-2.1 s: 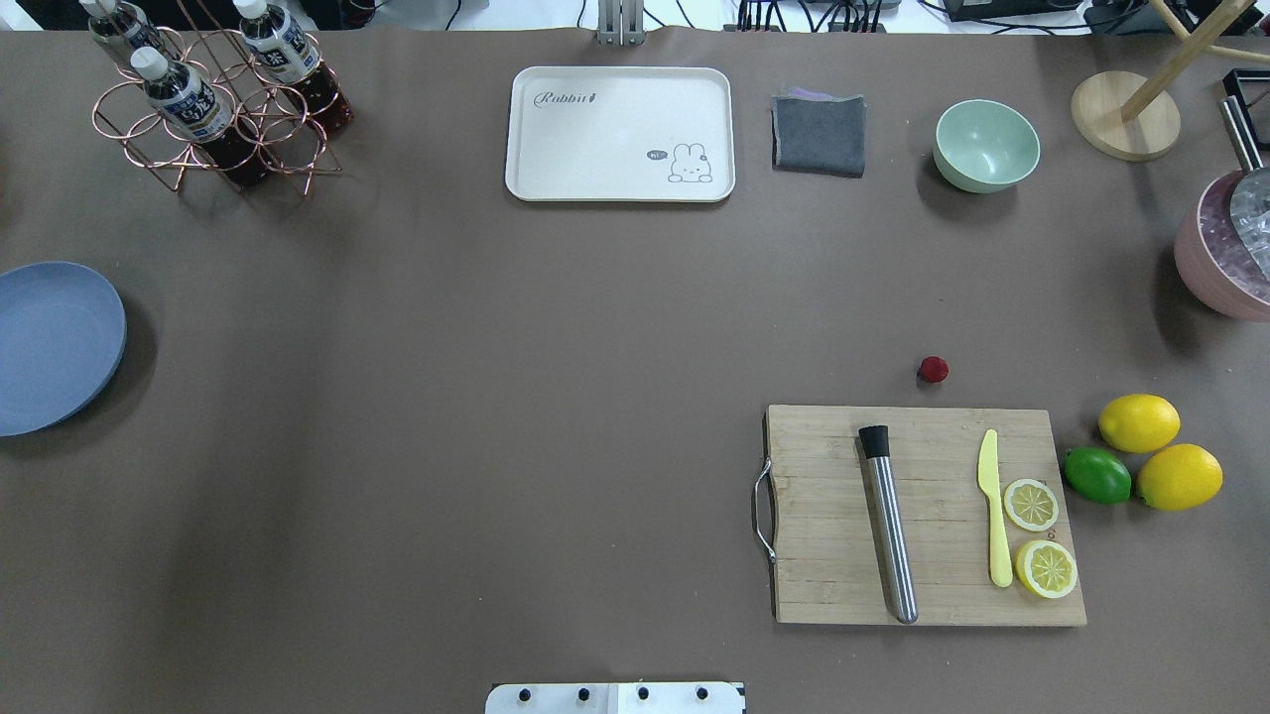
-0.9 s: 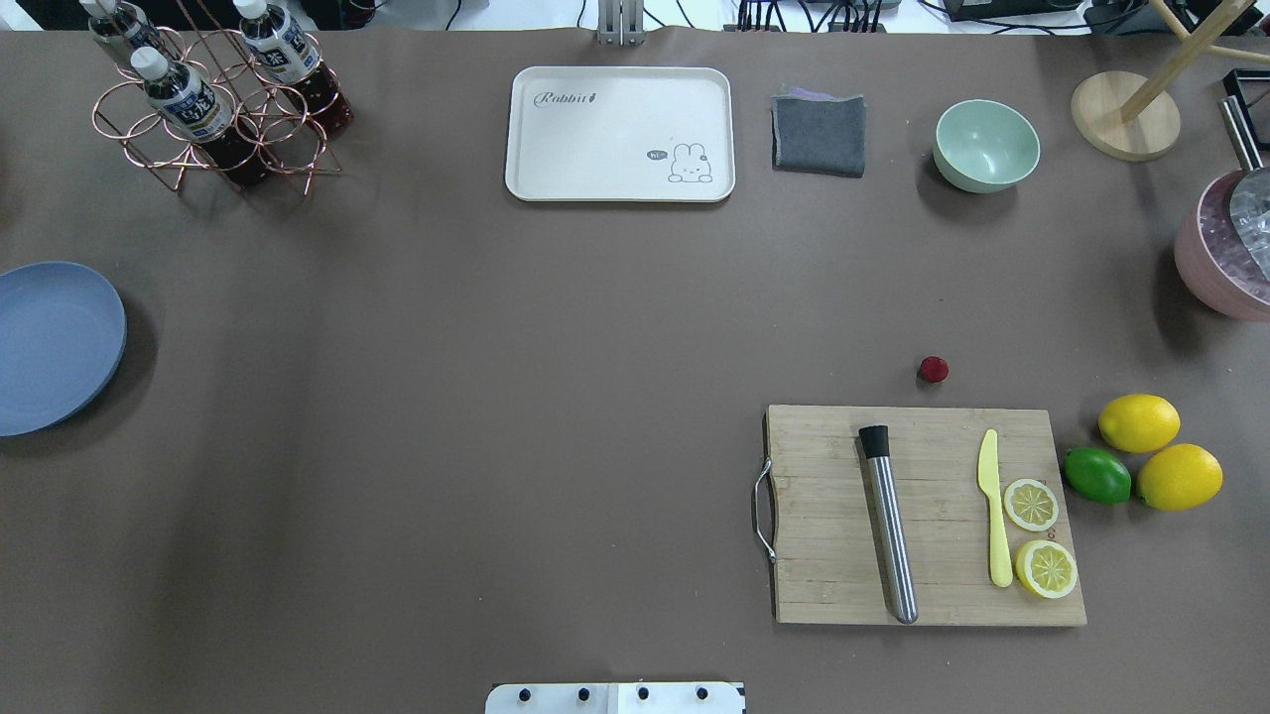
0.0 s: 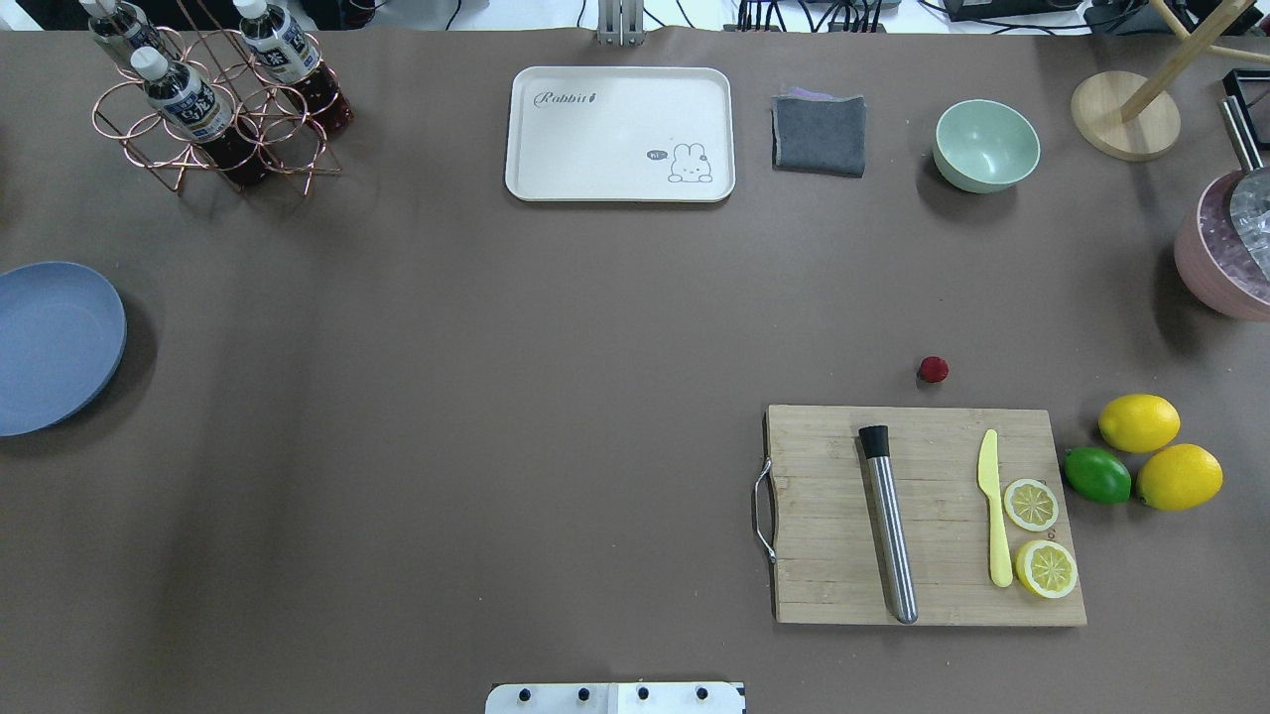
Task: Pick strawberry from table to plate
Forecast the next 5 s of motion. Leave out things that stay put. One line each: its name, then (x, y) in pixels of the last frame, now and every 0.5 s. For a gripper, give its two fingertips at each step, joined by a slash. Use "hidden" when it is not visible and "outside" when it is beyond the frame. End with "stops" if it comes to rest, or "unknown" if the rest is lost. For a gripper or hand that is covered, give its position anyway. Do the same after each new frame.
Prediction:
robot's right gripper: outside outside outside outside outside (1199, 215)/outside (1174, 213)/(1249, 220) (1152, 209)/(1228, 218) (1129, 202)/(1206, 212) stops

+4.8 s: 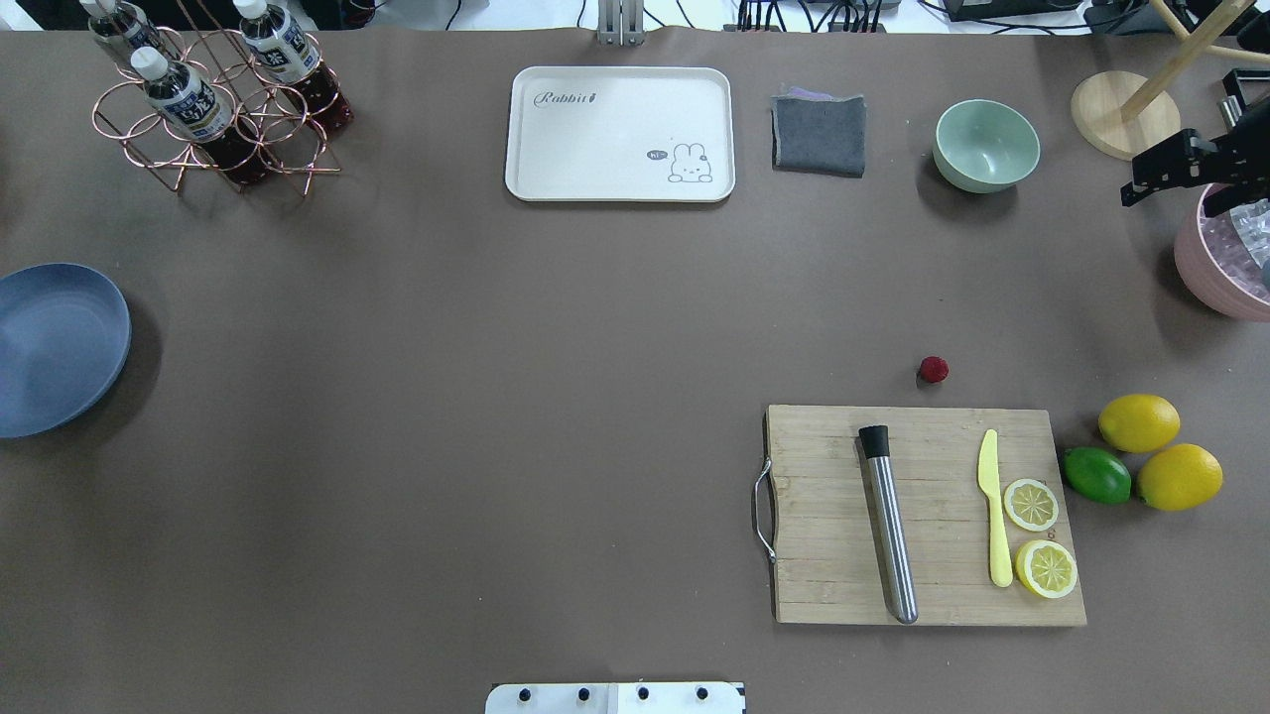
blue plate: (30, 351) (74, 337) (146, 320) (281, 295) (448, 310) (565, 345) (602, 375) (621, 391) stops
red strawberry: (933, 369) (933, 369) (933, 369) (933, 369) (933, 369) (933, 369) (933, 369) (933, 369) (933, 369) (930, 358) (926, 336)
robot's left gripper: outside outside (44, 289)/(47, 289) (178, 273)/(181, 272) (371, 326)/(374, 324) (511, 374)/(514, 373) (529, 401)/(532, 400) (506, 390)/(548, 375) (485, 379)/(549, 355) (482, 375)/(546, 350) (468, 356)/(532, 329)
robot's right gripper: (1126, 199)/(1204, 209) (1125, 195)/(1203, 207) (1122, 195)/(1200, 206) (1074, 210)/(1150, 216) (1004, 245)/(1078, 249) (933, 289)/(1005, 294) (914, 318)/(985, 320) (907, 343)/(978, 343) (905, 356)/(972, 356) (906, 368)/(956, 367) (911, 343)/(936, 343)

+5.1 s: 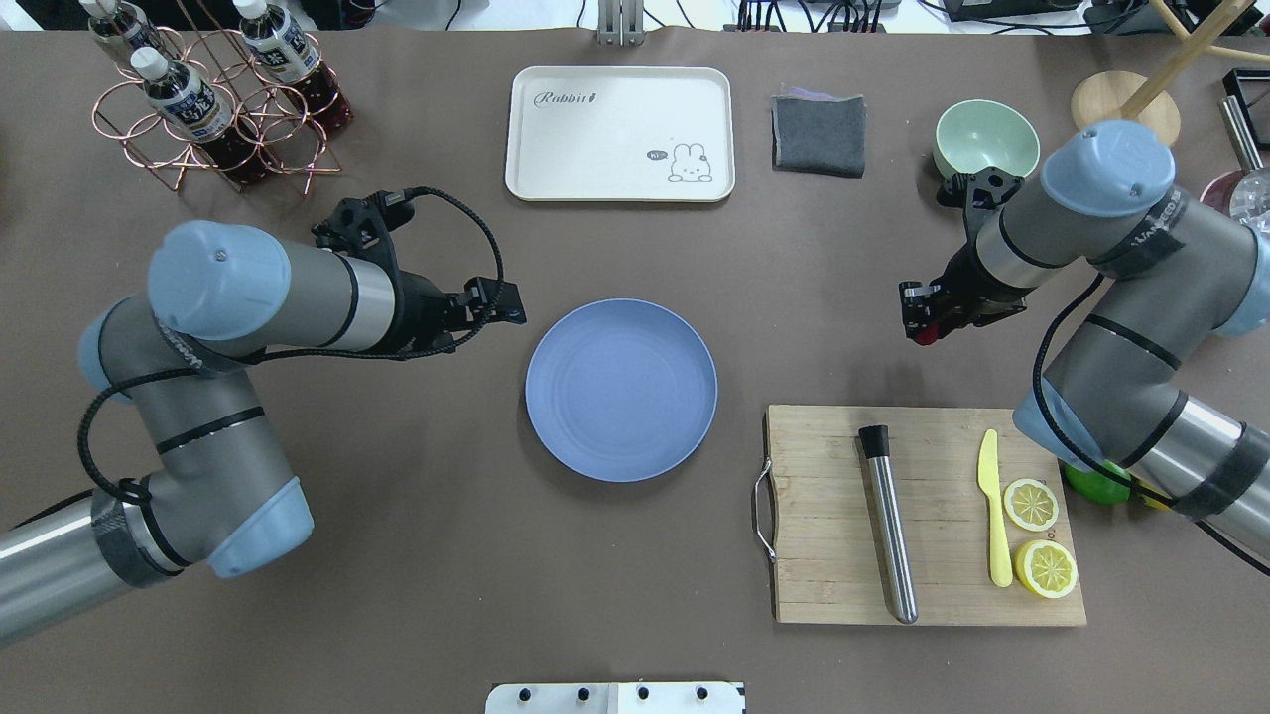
red strawberry: (925, 331) (823, 317) (703, 368) (647, 400) (637, 397) hidden hidden hidden (625, 395) stops
robot's left gripper: (453, 342)/(517, 317) (319, 259)/(387, 265) (190, 215)/(259, 233) (115, 235)/(182, 256) (76, 238)/(143, 258) (64, 237)/(131, 256) (37, 239)/(105, 256) outside/(13, 245) outside outside outside
robot's right gripper: (907, 332)/(931, 333) (809, 311)/(835, 312) (687, 367)/(714, 370) (631, 399)/(658, 401) (623, 396)/(649, 398) (613, 395)/(638, 397) (583, 385)/(655, 391) (706, 335)/(789, 340) (1004, 278)/(1089, 264) outside outside

